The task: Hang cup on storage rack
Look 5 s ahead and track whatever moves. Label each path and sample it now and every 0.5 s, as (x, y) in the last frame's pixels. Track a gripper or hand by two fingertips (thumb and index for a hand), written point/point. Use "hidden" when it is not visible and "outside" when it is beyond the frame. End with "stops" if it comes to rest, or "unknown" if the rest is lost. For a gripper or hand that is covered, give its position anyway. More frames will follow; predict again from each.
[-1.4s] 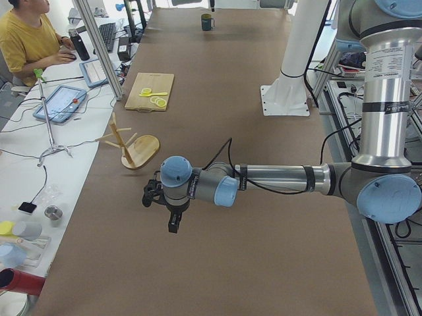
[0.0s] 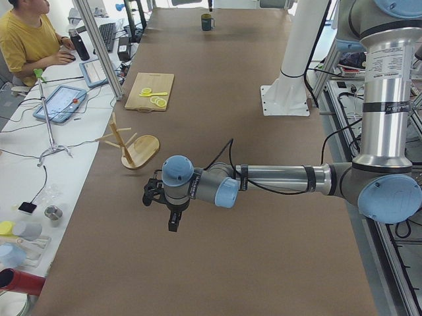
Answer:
dark blue mug with yellow interior: (207, 22) (207, 22) (207, 22) (207, 22) (207, 22) (207, 22) (207, 22) (207, 22) (201, 25) (194, 33) (197, 51)
robot's right gripper: (211, 9)/(211, 4) (211, 9)/(211, 3) (210, 10)/(210, 5) (209, 13)/(209, 8) (207, 14)/(207, 10) (207, 15)/(207, 10) (207, 15)/(208, 12) (207, 15)/(207, 14) (201, 15)/(201, 14) (195, 26)/(195, 26) (197, 45)/(197, 45)

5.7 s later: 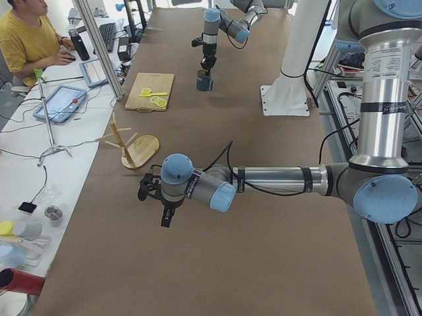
dark blue mug with yellow interior: (204, 81) (209, 87) (214, 92) (213, 94) (213, 96) (213, 96) hidden hidden hidden hidden (213, 96)
robot's left gripper: (167, 221)/(174, 199) (168, 222)/(175, 200) (170, 224)/(176, 202) (174, 227)/(180, 205) (173, 222)/(179, 199) (175, 185)/(181, 164) (183, 141)/(191, 123) (191, 117)/(200, 102) (194, 108)/(204, 98) (196, 98)/(206, 90) (208, 99)/(217, 91)
robot's right gripper: (207, 76)/(207, 76) (212, 84)/(213, 84) (216, 87)/(217, 86) (216, 89)/(219, 88) (214, 82)/(220, 78) (211, 63)/(219, 58) (205, 52)/(211, 46) (204, 45)/(208, 38) (200, 40)/(203, 33) (197, 31)/(198, 24) (195, 25)/(196, 18)

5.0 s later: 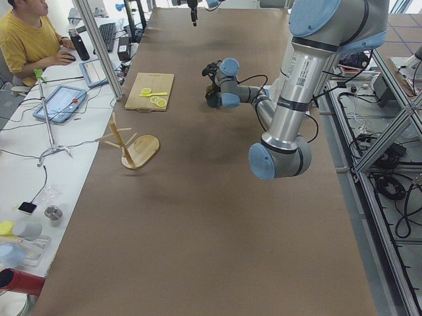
hand on the right: (70, 47)/(75, 49) (70, 47)/(75, 49) (70, 47)/(75, 49) (70, 47)/(75, 49) (70, 47)/(75, 49) (70, 47)/(75, 49) (70, 47)/(75, 49) (70, 47)/(75, 49) (73, 38)/(76, 37) (76, 28)/(77, 24) (79, 17)/(78, 10)
robot's left gripper: (208, 99)/(218, 91) (216, 101)/(226, 94) (217, 102)/(226, 96) (216, 101)/(224, 95) (212, 99)/(220, 93) (214, 99)/(222, 93) (218, 101)/(226, 95) (218, 101)/(226, 96) (218, 101)/(224, 96) (219, 100)/(223, 96) (220, 95)/(223, 93)

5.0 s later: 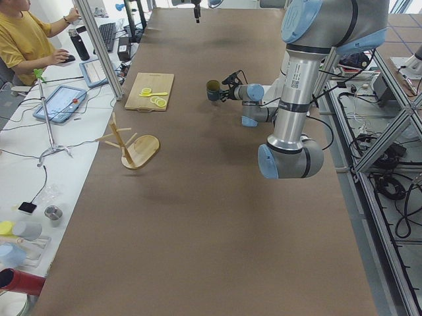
dark blue mug with yellow interior: (214, 91) (204, 84) (189, 86) (174, 89) (160, 91) (151, 91) (141, 90) (132, 92) (122, 95) (114, 98) (114, 104)
plastic drink cup: (76, 18) (68, 14) (59, 19) (50, 25) (44, 29) (45, 26) (47, 23) (57, 20) (70, 17) (78, 16) (76, 18)
hand on the right: (79, 16)/(78, 9) (66, 15)/(69, 5) (56, 19)/(61, 11) (46, 24)/(54, 18) (40, 27)/(48, 23) (40, 27)/(50, 21) (41, 26)/(51, 20) (52, 23)/(60, 16) (68, 18)/(72, 11) (79, 16)/(79, 9) (75, 15)/(73, 8)
robot's left gripper: (220, 95)/(223, 93) (212, 88)/(214, 86) (194, 89)/(197, 86) (181, 93)/(183, 90) (173, 96)/(174, 92) (165, 93)/(165, 89) (153, 89)/(152, 85) (144, 91)/(143, 87) (131, 93)/(129, 89) (123, 95)/(121, 92) (122, 101)/(119, 99)

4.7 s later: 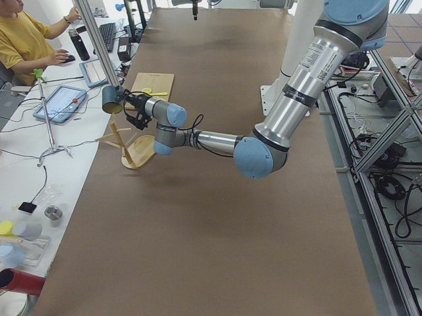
dark blue mug with yellow interior: (113, 100) (115, 107) (116, 113) (117, 115) (118, 117) (118, 119) stops
hand on the right: (79, 17)/(78, 10) (71, 13)/(69, 6) (65, 13)/(63, 7) (65, 24)/(65, 20) (65, 35)/(67, 32) (65, 41)/(69, 40) stops
robot's left gripper: (122, 97)/(119, 94) (123, 106)/(120, 104) (125, 111)/(122, 109) (127, 114)/(124, 113) (128, 114)/(125, 113) (132, 116)/(123, 113) (138, 114)/(123, 109) (144, 113)/(131, 104) (140, 115)/(136, 98) (135, 134)/(140, 114) (131, 162)/(139, 142)

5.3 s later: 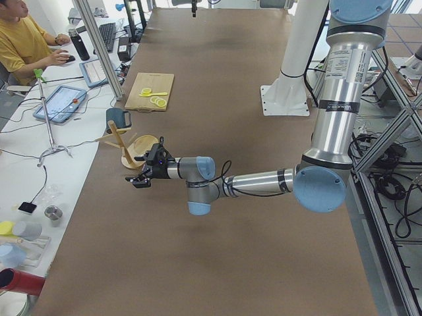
hand on the left: (64, 53)/(70, 53) (61, 52)/(67, 51) (58, 52)/(65, 50) (53, 55)/(59, 54) (46, 60)/(51, 60) (40, 65)/(45, 65) (42, 66)/(46, 67) (42, 65)/(47, 67) (39, 65)/(44, 66) (36, 64)/(41, 66) (34, 64)/(40, 65)
hand on the right: (64, 42)/(69, 41) (62, 43)/(68, 43) (60, 43)/(66, 44) (57, 47)/(60, 49) (54, 53)/(53, 56) (51, 57)/(46, 62) (51, 58)/(46, 63) (49, 56)/(45, 61) (38, 40)/(37, 40) (27, 23)/(28, 19) (18, 11)/(22, 3)
robot's left gripper: (126, 178)/(135, 159) (116, 193)/(125, 174) (120, 198)/(128, 177) (145, 200)/(149, 178) (161, 211)/(165, 189) (168, 218)/(170, 196) (173, 212)/(175, 191) (179, 220)/(181, 199) (189, 227)/(190, 205) (191, 223)/(192, 201) (188, 219)/(190, 197)
robot's right gripper: (194, 15)/(196, 8) (194, 14)/(195, 7) (194, 14)/(195, 7) (194, 15)/(195, 7) (195, 13)/(196, 6) (198, 11)/(198, 3) (200, 13)/(200, 6) (203, 12)/(203, 6) stops

